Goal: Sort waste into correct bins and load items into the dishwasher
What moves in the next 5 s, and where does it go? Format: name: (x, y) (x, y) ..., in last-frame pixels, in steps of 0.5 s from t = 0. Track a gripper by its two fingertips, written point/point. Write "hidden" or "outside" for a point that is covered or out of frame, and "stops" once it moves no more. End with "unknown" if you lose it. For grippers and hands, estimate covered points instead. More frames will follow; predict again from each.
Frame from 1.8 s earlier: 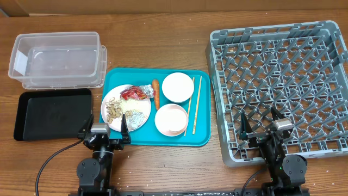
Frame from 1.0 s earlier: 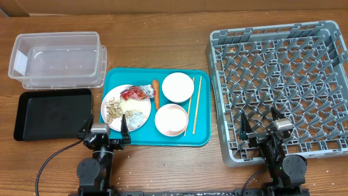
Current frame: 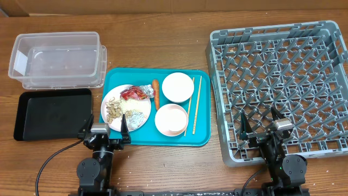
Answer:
red foil wrapper: (137, 93) (137, 93) (137, 93) (137, 93) (137, 93) (137, 93) (137, 93) (137, 93) (137, 93) (139, 94) (126, 86)
robot's left gripper: (94, 115)/(123, 115) (94, 115)/(123, 115) (94, 115)/(123, 115) (94, 115)/(123, 115) (90, 119)/(121, 119) (86, 107)/(118, 105) (88, 99)/(120, 97) (113, 89)/(139, 82) (133, 97)/(155, 86) (140, 90)/(143, 89) (137, 86)/(137, 86)
robot's right gripper: (243, 114)/(272, 108) (243, 114)/(272, 108) (243, 114)/(272, 108) (243, 114)/(272, 109) (248, 114)/(276, 111) (250, 103)/(280, 104) stops

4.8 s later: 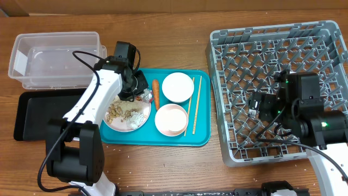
red foil wrapper: (140, 95) (106, 74) (79, 57) hidden hidden hidden (77, 65) stops
crumpled white napkin: (135, 119) (135, 119) (135, 119) (135, 119) (135, 119) (135, 119) (135, 119) (135, 119) (135, 119) (133, 118) (120, 97)
robot's left gripper: (140, 92)/(141, 92) (112, 60)/(112, 60) (68, 57)/(69, 56) (77, 76)/(97, 63) (110, 109)/(137, 101) (121, 115)/(144, 113) (127, 116)/(145, 114) (127, 116)/(145, 114) (128, 115)/(144, 114) (136, 118)/(136, 118) (129, 97)/(129, 97)
robot's right gripper: (249, 102)/(280, 106) (249, 103)/(280, 106) (249, 103)/(280, 107) (250, 104)/(280, 108) (250, 107)/(280, 111) stops

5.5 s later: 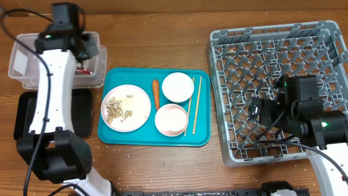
crumpled white napkin: (90, 49) (89, 75) (87, 72) (85, 69) stops
white cup: (175, 120) (175, 120) (175, 120) (175, 120) (175, 120) (175, 120) (177, 120) (185, 97) (194, 86) (201, 86) (209, 86)
robot's left gripper: (83, 52)/(83, 52) (64, 61)/(82, 52) (89, 80)/(110, 70) (119, 99)/(143, 95) (156, 107)/(180, 112) (162, 119)/(174, 121) (168, 120)/(168, 120) (166, 93)/(166, 93) (189, 85)/(189, 85) (196, 88)/(196, 88) (200, 88)/(200, 88)
robot's right gripper: (250, 109)/(280, 113) (250, 109)/(280, 113) (250, 109)/(280, 113) (250, 110)/(280, 114) (250, 110)/(280, 114) (250, 110)/(280, 114) (250, 110)/(280, 114) (252, 102)/(283, 107) (214, 106)/(230, 90) (210, 101)/(218, 77) (210, 101)/(215, 79)

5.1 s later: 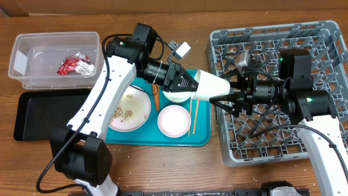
white cup: (210, 86) (210, 85) (245, 79) (307, 98) (327, 116) (319, 120) (316, 123) stops
pink bowl: (174, 121) (174, 121) (174, 121) (174, 121) (174, 121) (174, 121) (174, 121) (174, 121) (174, 121) (176, 121) (191, 110)
robot's left gripper: (200, 88)/(200, 88) (198, 89)/(200, 88) (159, 96)/(166, 94) (139, 97)/(147, 96) (138, 97)/(146, 96) (138, 97)/(146, 96) (137, 97)/(147, 97) (133, 99)/(147, 97) (103, 102)/(118, 97) stops
robot's right gripper: (210, 100)/(215, 80) (210, 99)/(214, 83) (228, 90)/(242, 86) (325, 98)/(342, 111) (327, 113)/(341, 128) (321, 109)/(339, 130) (305, 93)/(320, 111) (220, 92)/(240, 88) (186, 112)/(203, 108) (188, 121)/(195, 119) (201, 113)/(201, 113)

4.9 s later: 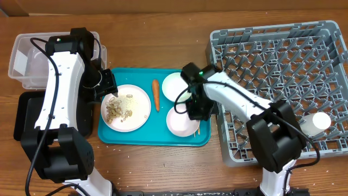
pink bowl: (183, 120) (222, 69) hidden hidden hidden (319, 64) (302, 71) (299, 72) stops
robot's right gripper: (199, 120)/(199, 120) (250, 73)/(250, 73) (343, 45)/(343, 45) outside (341, 74)/(341, 74) (321, 79)/(321, 79) (288, 87)/(291, 87) (276, 76)/(293, 82) (215, 68)/(237, 71) (190, 83)/(208, 83) (188, 88)/(198, 88)

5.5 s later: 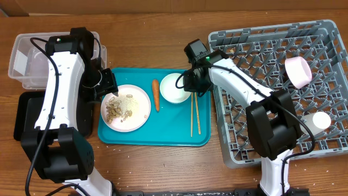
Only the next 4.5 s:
white bowl: (176, 88) (200, 51) (281, 41) (294, 55) (285, 60) (267, 64) (256, 76) hidden (255, 77) (255, 77)
robot's right gripper: (193, 89)/(193, 89) (220, 55)/(220, 55) (297, 45)/(297, 46) (302, 64)/(302, 64) (292, 67)/(292, 68) (271, 78)/(272, 78) (245, 94)/(264, 95) (220, 74)/(248, 76) (181, 100)/(201, 98) (182, 108)/(200, 108)

